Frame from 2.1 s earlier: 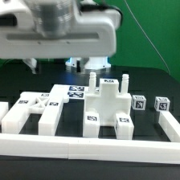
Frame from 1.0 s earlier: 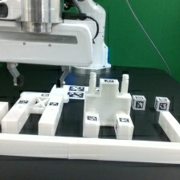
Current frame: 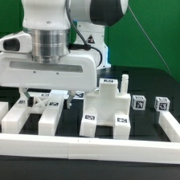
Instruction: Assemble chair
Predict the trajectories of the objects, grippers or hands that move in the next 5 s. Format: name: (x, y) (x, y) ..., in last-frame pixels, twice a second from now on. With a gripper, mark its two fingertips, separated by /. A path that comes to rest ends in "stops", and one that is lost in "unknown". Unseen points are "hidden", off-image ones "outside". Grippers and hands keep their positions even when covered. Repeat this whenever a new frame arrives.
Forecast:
white chair back: (35, 110) (35, 110) (31, 109) (31, 109) (32, 95) (40, 58) (77, 60) (90, 54) (102, 60) (106, 67) (106, 73)
gripper: (32, 107)/(63, 109) (32, 110)/(62, 112) (38, 111)/(56, 112) (41, 111)/(54, 112) (42, 94)/(55, 95) (52, 56)/(66, 55) (97, 60)/(111, 60) (101, 50)/(115, 51) (112, 59)/(126, 60) (119, 63)/(132, 65) (117, 70)/(131, 72)

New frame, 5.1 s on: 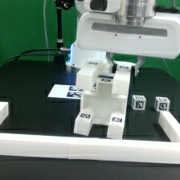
white chair back: (106, 75) (102, 82) (95, 84) (90, 85) stops
white chair seat with legs: (103, 107) (100, 107) (94, 108) (89, 108) stops
gripper: (117, 72)/(130, 74) (114, 80)/(128, 82) (105, 80)/(128, 83) (101, 80)/(132, 83) (101, 80)/(132, 83) (101, 80)/(132, 83) (117, 55)/(149, 58) (145, 63)/(175, 65) (155, 67)/outside (158, 69)/outside (157, 93)/outside

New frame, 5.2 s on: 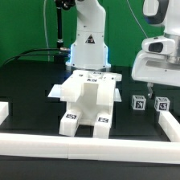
white cube nut with markers: (162, 104) (162, 104) (164, 104) (164, 96) (162, 67) (150, 55) (141, 53) (128, 56) (116, 66) (112, 67) (109, 69)
gripper: (156, 99)/outside (153, 103)/(178, 107) (160, 104)/(171, 106) (160, 101)/(171, 103) (154, 51)/(167, 52) (146, 60)/(158, 61) (135, 51)/(148, 51) (119, 60)/(132, 60) (111, 66)/(124, 67) (108, 67)/(121, 68) (103, 69)/(117, 70)

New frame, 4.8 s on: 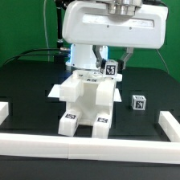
white chair back: (90, 85) (89, 85) (89, 85) (89, 85) (89, 85) (89, 85) (89, 85) (89, 85) (88, 86) (86, 86) (86, 86)
white chair seat with legs: (88, 108) (87, 107) (87, 107) (87, 107) (87, 107) (87, 107) (87, 107) (88, 108) (86, 109) (84, 109) (84, 109)
white cube nut with markers: (110, 69) (109, 70) (108, 71) (107, 71) (107, 71) (107, 71) (108, 71) (109, 71) (108, 72) (105, 73) (103, 73)
gripper: (104, 68)/(117, 68) (103, 70)/(116, 71) (103, 70)/(116, 71) (98, 70)/(121, 71) (95, 70)/(125, 71) (95, 67)/(125, 67) (98, 72)/(118, 72) (102, 72)/(115, 72) (101, 72)/(114, 73) (99, 73)/(112, 74) (101, 73)/(112, 75)

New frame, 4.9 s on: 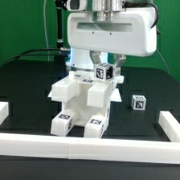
gripper: (101, 73)/(112, 75) (91, 71)/(122, 73) (86, 69)/(117, 69) (89, 71)/(113, 71) (95, 71)/(109, 72) (97, 71)/(110, 72) (100, 71)/(109, 73) (103, 71)/(109, 73) (94, 69)/(122, 71) (89, 71)/(121, 72) (92, 73)/(117, 74)

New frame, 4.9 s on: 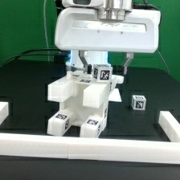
white chair back: (83, 86) (85, 87) (87, 87) (89, 87) (89, 87) (89, 87) (89, 87) (91, 88) (93, 88) (95, 88) (96, 89)
white chair seat with legs: (81, 109) (83, 109) (85, 109) (87, 110) (87, 110) (87, 110) (87, 110) (90, 110) (92, 111) (94, 111) (95, 111)
white cube nut with markers: (103, 73) (105, 74) (106, 74) (107, 74) (108, 75) (109, 75) (109, 75) (111, 75) (111, 75) (114, 76) (116, 76)
gripper: (89, 73)/(120, 74) (98, 73)/(112, 74) (98, 74)/(111, 75) (102, 74)/(108, 76) (99, 73)/(117, 76) (92, 74)/(123, 76) (97, 74)/(128, 76) (105, 75)/(120, 76) (104, 75)/(118, 76) (106, 75)/(114, 77) (108, 74)/(126, 77)

